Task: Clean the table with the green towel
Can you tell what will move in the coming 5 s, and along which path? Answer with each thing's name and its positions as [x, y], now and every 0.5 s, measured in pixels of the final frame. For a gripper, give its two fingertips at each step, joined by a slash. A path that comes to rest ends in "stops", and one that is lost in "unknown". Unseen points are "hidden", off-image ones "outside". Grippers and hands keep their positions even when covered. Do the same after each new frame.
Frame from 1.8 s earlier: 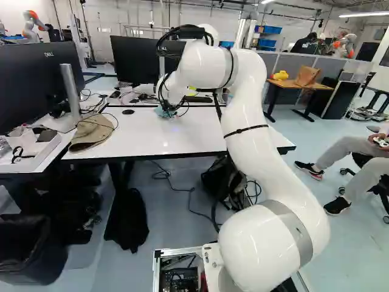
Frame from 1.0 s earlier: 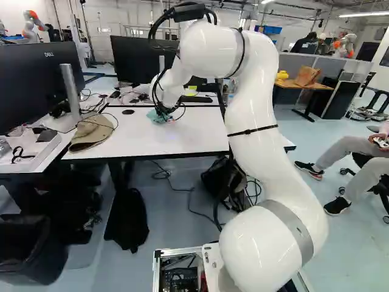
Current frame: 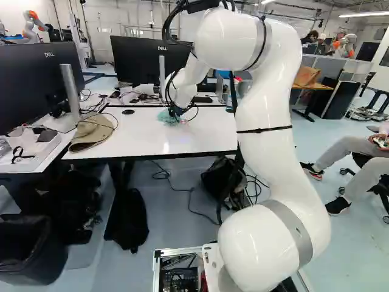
green towel: [169, 117] [171, 114] [171, 112] [167, 111] [162, 112] [161, 112] [161, 111] [162, 114] [164, 117] [165, 119] [167, 121]
robot's right gripper: [172, 118]/[175, 118] [176, 115]/[179, 115] [174, 112]/[177, 112] [168, 111]/[171, 111] [163, 113]/[166, 113] [162, 110]/[165, 110] [162, 109]/[165, 109] [162, 112]/[166, 112] [165, 116]/[168, 115] [168, 120]/[172, 120] [169, 120]/[172, 120]

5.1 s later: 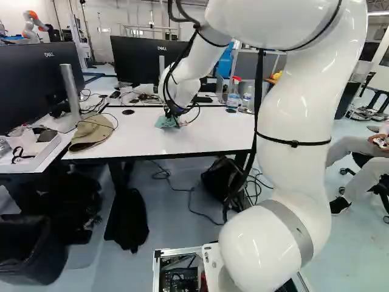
green towel: [167, 121] [165, 118] [162, 115] [158, 112] [157, 112] [156, 114] [156, 115] [156, 115] [157, 115] [162, 112] [161, 112]
robot's right gripper: [169, 119]/[172, 119] [167, 116]/[170, 116] [162, 113]/[166, 113] [158, 110]/[161, 110] [157, 109]/[160, 109] [158, 110]/[161, 110] [158, 115]/[161, 115] [158, 116]/[161, 116] [161, 117]/[164, 117] [166, 114]/[169, 114] [164, 112]/[166, 112]

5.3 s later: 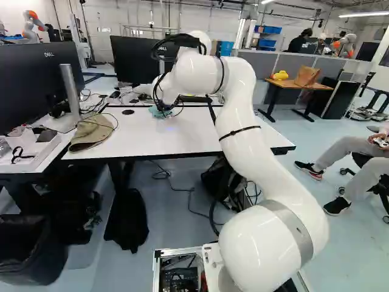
robot's right gripper: [160, 112]/[163, 112] [156, 115]/[159, 115] [156, 118]/[159, 118] [163, 118]/[166, 118] [168, 115]/[170, 115] [170, 112]/[172, 112] [165, 110]/[167, 110] [158, 111]/[161, 111] [156, 114]/[159, 114] [159, 117]/[161, 117] [165, 119]/[168, 119]

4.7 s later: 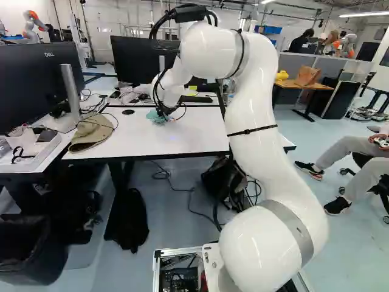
green towel: [157, 116] [162, 117] [166, 117] [171, 117] [178, 120] [183, 122] [183, 122] [184, 121] [192, 115] [201, 112] [209, 111]
robot's right gripper: [161, 118]/[164, 118] [165, 119]/[168, 119] [167, 116]/[170, 116] [172, 115]/[175, 115] [179, 118]/[182, 118] [184, 120]/[188, 120] [184, 120]/[188, 120] [185, 119]/[188, 119] [193, 112]/[197, 113] [202, 110]/[205, 111] [210, 109]/[213, 110]

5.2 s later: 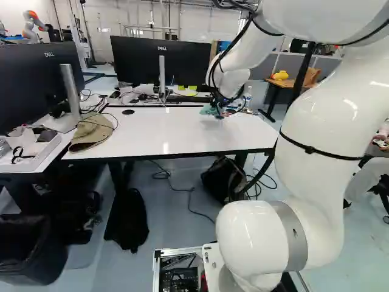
green towel: [211, 111] [219, 110] [225, 109] [230, 108] [234, 111] [234, 122] stops
robot's right gripper: [213, 109]/[216, 109] [220, 108]/[223, 108] [227, 106]/[230, 107] [233, 105]/[236, 106] [235, 105]/[239, 106] [228, 102]/[248, 107] [225, 102]/[246, 106] [218, 102]/[238, 106] [210, 102]/[231, 106] [203, 102]/[223, 106] [195, 103]/[216, 106]

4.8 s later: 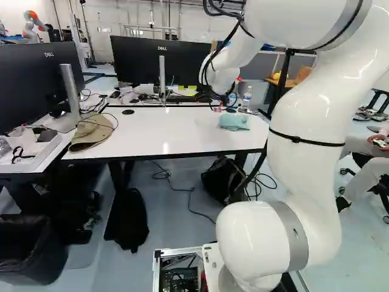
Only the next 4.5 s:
robot's right gripper: [198, 103]/[219, 106] [191, 104]/[212, 107] [187, 107]/[209, 110] [187, 111]/[211, 113] [188, 111]/[211, 114] [189, 114]/[213, 115] [192, 118]/[216, 119] [196, 124]/[220, 124] [198, 129]/[223, 129] [199, 132]/[225, 132]

